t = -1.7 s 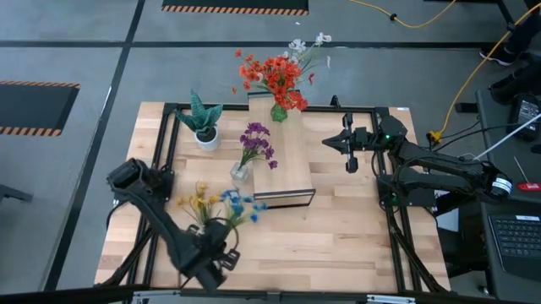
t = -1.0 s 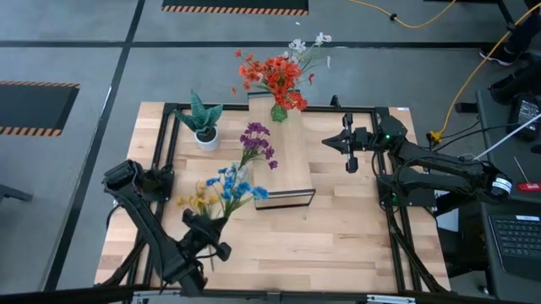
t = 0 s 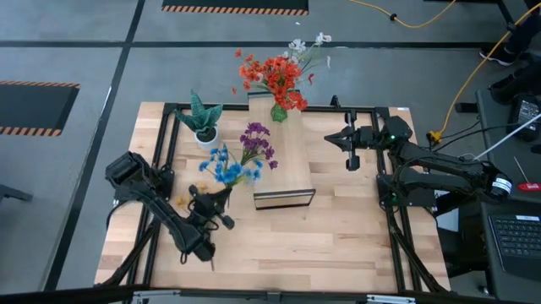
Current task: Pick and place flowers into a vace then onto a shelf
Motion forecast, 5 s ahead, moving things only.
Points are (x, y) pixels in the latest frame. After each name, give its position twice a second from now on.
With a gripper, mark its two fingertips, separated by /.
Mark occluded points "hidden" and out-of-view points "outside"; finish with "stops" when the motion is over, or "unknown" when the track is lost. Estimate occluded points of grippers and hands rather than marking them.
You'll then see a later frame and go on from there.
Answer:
blue flower bunch: (229, 175) (232, 168) (235, 161) (238, 155) (237, 147) (236, 140) (240, 139) (246, 140) stops
robot's left gripper: (231, 188)/(231, 189) (226, 166)/(226, 166) (215, 155)/(216, 155) (225, 170)/(225, 170) (236, 163)/(236, 163) (236, 151)/(236, 152) (241, 150)/(241, 150) (245, 153)/(245, 154) (247, 157)/(247, 158) (242, 156)/(245, 161) (239, 157)/(243, 164)

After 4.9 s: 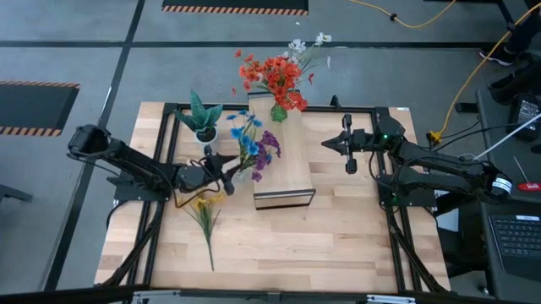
yellow flower bunch: (204, 218) (204, 218) (204, 218) (204, 218) (204, 218) (204, 218) (204, 217) (204, 217) (211, 215) (220, 216) (235, 215)
robot's left gripper: (239, 156)/(244, 163) (234, 160)/(239, 167) (231, 166)/(236, 173) (216, 201)/(220, 204) (203, 229)/(209, 230) (205, 240)/(210, 241) (205, 238)/(211, 239) (208, 234)/(213, 234) (208, 233)/(211, 233) (213, 238)/(213, 238) (227, 240)/(227, 240)

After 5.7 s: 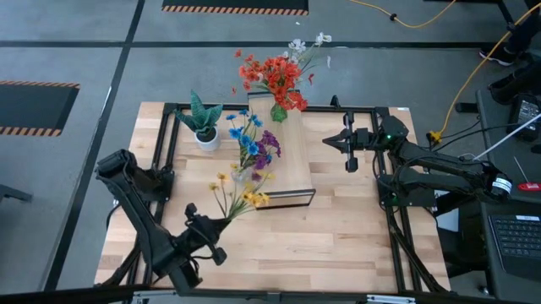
blue flower bunch: (247, 141) (247, 141) (247, 141) (246, 140) (246, 140) (245, 139) (242, 141) (239, 143) (236, 144) stops
yellow flower bunch: (238, 198) (234, 183) (232, 172) (235, 166) (238, 159) (241, 153) (243, 153) (245, 154) (247, 154) (245, 154) (242, 156)
robot's left gripper: (230, 219)/(231, 220) (227, 199)/(227, 199) (228, 191)/(228, 192) (237, 182)/(237, 182) (239, 167)/(239, 167) (242, 161)/(242, 161) (245, 161)/(245, 161) (247, 165)/(247, 166) (247, 169)/(247, 169) (245, 165)/(246, 167) (244, 163)/(247, 170)

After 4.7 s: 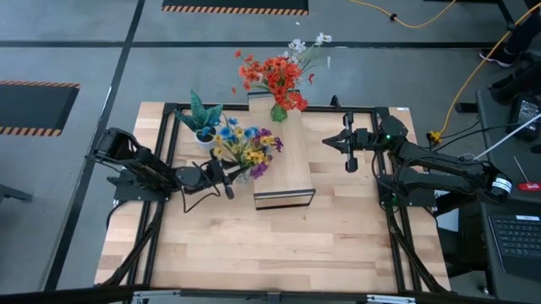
robot's left gripper: (245, 163)/(247, 167) (240, 161)/(244, 168) (234, 162)/(240, 169) (229, 166)/(235, 174) (233, 181)/(236, 187) (230, 176)/(235, 186) (236, 171)/(241, 181) (239, 167)/(244, 176) (240, 161)/(245, 171) (242, 160)/(247, 169) (243, 160)/(245, 165)

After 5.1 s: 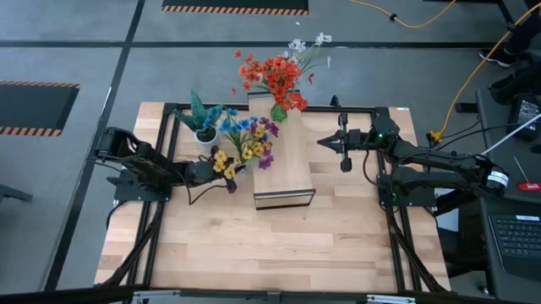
blue flower bunch: (235, 134) (230, 142) (227, 153) (223, 148) (223, 148) (223, 148) (211, 142) (203, 133) (225, 129) (259, 127) (266, 117)
yellow flower bunch: (241, 154) (246, 164) (243, 176) (238, 172) (238, 172) (238, 172) (221, 170) (211, 167) (231, 167) (260, 165) (266, 155)
purple flower bunch: (260, 145) (257, 149) (254, 162) (252, 160) (252, 160) (252, 160) (239, 154) (233, 149) (256, 151) (285, 154) (291, 144)
clear glass vase: (242, 167) (240, 174) (236, 182) (234, 179) (234, 179) (233, 179) (223, 178) (217, 174) (236, 171) (263, 166) (270, 158)
robot's left gripper: (243, 160)/(245, 165) (242, 170)/(245, 175) (239, 179)/(242, 186) (237, 172)/(242, 183) (238, 168)/(244, 179) (240, 174)/(243, 180) (236, 172)/(238, 178) (229, 162)/(232, 169) (245, 163)/(247, 170) (269, 161)/(269, 168) (278, 155)/(278, 163)

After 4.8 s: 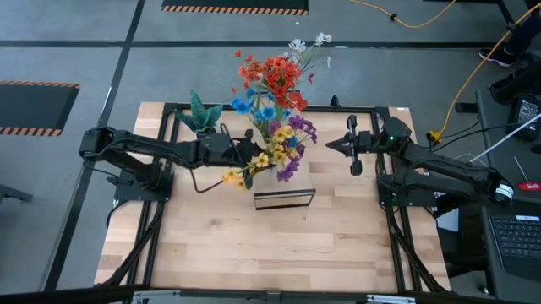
blue flower bunch: (265, 119) (269, 114) (289, 127) (291, 134) (287, 136) stops
yellow flower bunch: (265, 157) (268, 151) (292, 163) (290, 172) (287, 177) stops
purple flower bunch: (289, 148) (295, 139) (314, 153) (316, 163) (314, 165) stops
clear glass vase: (268, 160) (272, 155) (286, 165) (284, 171) (281, 175) stops
robot's left gripper: (276, 156)/(276, 164) (279, 153)/(280, 160) (291, 159)/(291, 166) (291, 167)/(291, 174) (291, 166)/(291, 181) (281, 163)/(281, 179) (261, 163)/(262, 170) (234, 160)/(234, 160) (223, 159)/(223, 159) (215, 152)/(215, 153) (213, 149)/(213, 149)
robot's right gripper: (326, 145)/(326, 144) (327, 146)/(327, 145) (327, 146)/(327, 145) (327, 147)/(327, 146) (327, 147)/(327, 147) (327, 148)/(327, 147) (327, 148)/(327, 147) (327, 149)/(327, 148) (327, 146)/(327, 145) (334, 141)/(334, 140) (345, 150)/(345, 149)

